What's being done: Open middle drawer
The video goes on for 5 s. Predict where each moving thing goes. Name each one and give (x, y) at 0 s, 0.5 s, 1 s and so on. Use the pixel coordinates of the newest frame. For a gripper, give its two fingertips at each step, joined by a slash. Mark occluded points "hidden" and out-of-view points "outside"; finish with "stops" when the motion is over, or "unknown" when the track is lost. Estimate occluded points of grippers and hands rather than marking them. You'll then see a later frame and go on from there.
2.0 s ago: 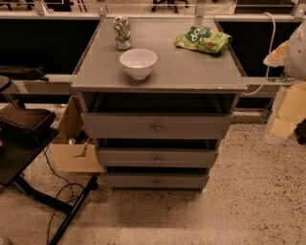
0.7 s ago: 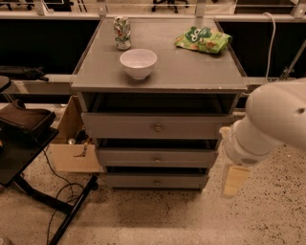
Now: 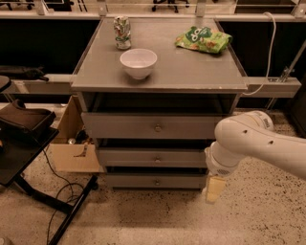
gray drawer with round knob: (157, 153) (157, 153) (157, 153) (157, 153) (157, 153) (157, 153) (157, 153) (157, 154) (157, 157) (157, 159) (157, 161)
robot gripper: (210, 201)/(207, 151) (207, 200)/(204, 152) (200, 196)/(198, 152) (193, 192)/(191, 152) (185, 187)/(185, 152) (179, 181)/(178, 150) (176, 178)/(175, 149) (180, 172)/(179, 160) (182, 167)/(182, 163) (183, 168)/(183, 165) (183, 170)/(183, 167)

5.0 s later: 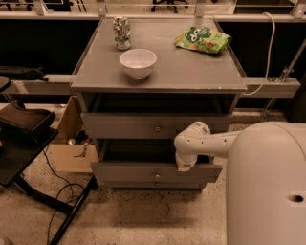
gray drawer with round knob: (157, 161) (157, 162) (157, 162) (157, 162) (157, 162) (157, 162) (157, 162) (157, 162) (157, 163) (157, 165) (157, 167)
robot gripper: (183, 170)/(183, 167) (184, 171)/(184, 168) (184, 172)/(184, 168) (184, 172)/(184, 168) (184, 179)/(184, 162) (184, 187)/(184, 155) (182, 187)/(182, 157) (181, 183)/(181, 167) (183, 180)/(183, 174) (184, 183)/(184, 178) (185, 186)/(185, 181)

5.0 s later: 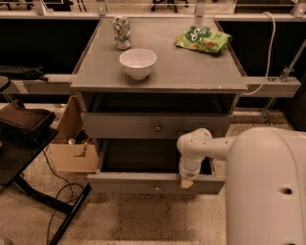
gray drawer with round knob: (157, 167) (156, 169) (156, 171) (156, 171) (156, 171) (156, 171) (156, 171) (156, 172) (156, 173) stops
robot gripper: (185, 186)/(185, 181) (186, 190)/(186, 186) (187, 193)/(187, 189) (187, 195)/(187, 190) (187, 195)/(187, 189) (188, 204)/(188, 180) (189, 212)/(188, 171) (188, 212)/(188, 175) (187, 212)/(187, 186) (187, 210)/(187, 195) (187, 206)/(187, 201)

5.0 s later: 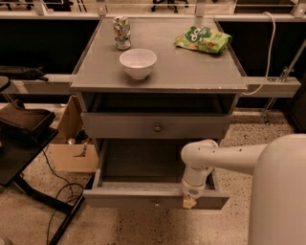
robot gripper: (187, 206)/(187, 201) (188, 206)/(188, 201) (188, 205)/(188, 200) (188, 204)/(188, 199) (188, 203)/(188, 198) (188, 202)/(188, 197) (188, 201)/(188, 196) (189, 200)/(189, 195) (188, 200)/(189, 193) (188, 201)/(188, 191) (187, 202)/(187, 188)

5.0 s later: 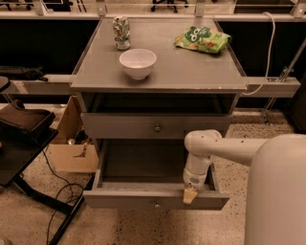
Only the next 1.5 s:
robot gripper: (187, 202)/(187, 188) (195, 203)/(191, 177) (203, 205)/(195, 166) (208, 205)/(197, 159)

